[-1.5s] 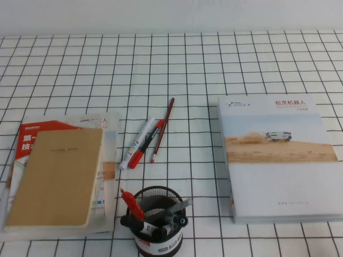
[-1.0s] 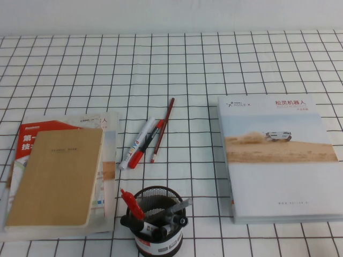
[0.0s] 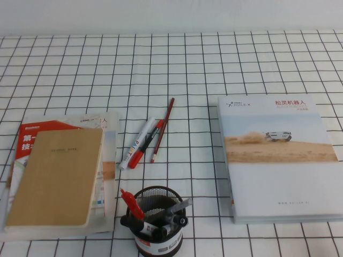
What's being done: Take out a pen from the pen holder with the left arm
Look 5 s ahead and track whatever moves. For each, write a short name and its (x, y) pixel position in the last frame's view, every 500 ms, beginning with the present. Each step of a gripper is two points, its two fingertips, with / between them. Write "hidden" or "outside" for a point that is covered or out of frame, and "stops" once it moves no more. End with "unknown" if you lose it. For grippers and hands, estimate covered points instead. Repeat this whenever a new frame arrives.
black robot gripper: outside outside outside outside outside (29, 161)/(31, 167) (59, 145)/(62, 152) (113, 173)/(117, 178) (94, 180)/(117, 186) (98, 182)/(129, 189) (103, 182)/(134, 188)

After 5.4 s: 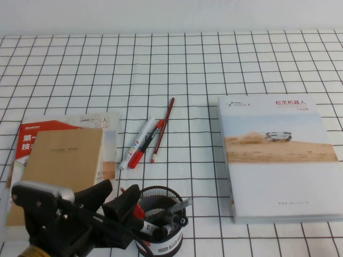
black robot gripper: (109, 183)/(137, 188) (118, 185)/(127, 187) (120, 183)/(127, 185) (119, 180)/(129, 185) (117, 189)/(129, 197) (111, 205)/(130, 221) (100, 219)/(131, 243) (95, 210)/(128, 234) (90, 202)/(125, 224) (99, 203)/(132, 223) (113, 208)/(143, 226)

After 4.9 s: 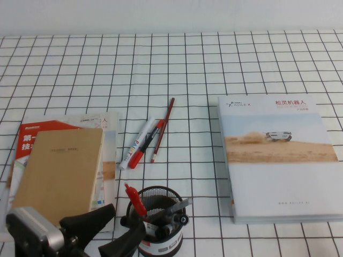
white marker with black cap: (144, 228) (144, 228) (145, 227) (148, 225) (150, 221) (149, 218) (152, 192) (149, 147) (143, 114) (152, 125) (162, 142)
red retractable pen: (141, 210) (141, 210) (142, 209) (144, 207) (149, 203) (154, 200) stops
black robot gripper: (113, 208)/(142, 226) (116, 206)/(146, 224) (122, 204)/(146, 217) (131, 202)/(144, 210) (134, 198)/(143, 204) (128, 193)/(139, 200) (142, 157)/(155, 166) (148, 114)/(158, 119) (148, 83)/(158, 85) (159, 98)/(169, 99) (171, 119)/(181, 120)

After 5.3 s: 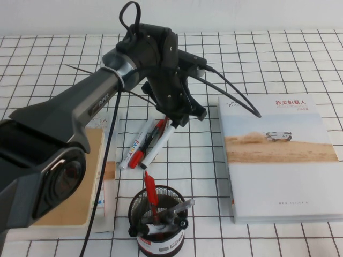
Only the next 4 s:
white marker with black cap: (161, 143) (166, 134) (194, 147) (199, 148) stops
dark red pencil: (163, 130) (167, 123) stops
black robot gripper: (173, 122)/(183, 123) (175, 108)/(190, 114) (167, 78)/(181, 79) (115, 81)/(131, 90) (86, 133)/(94, 140) outside outside outside outside

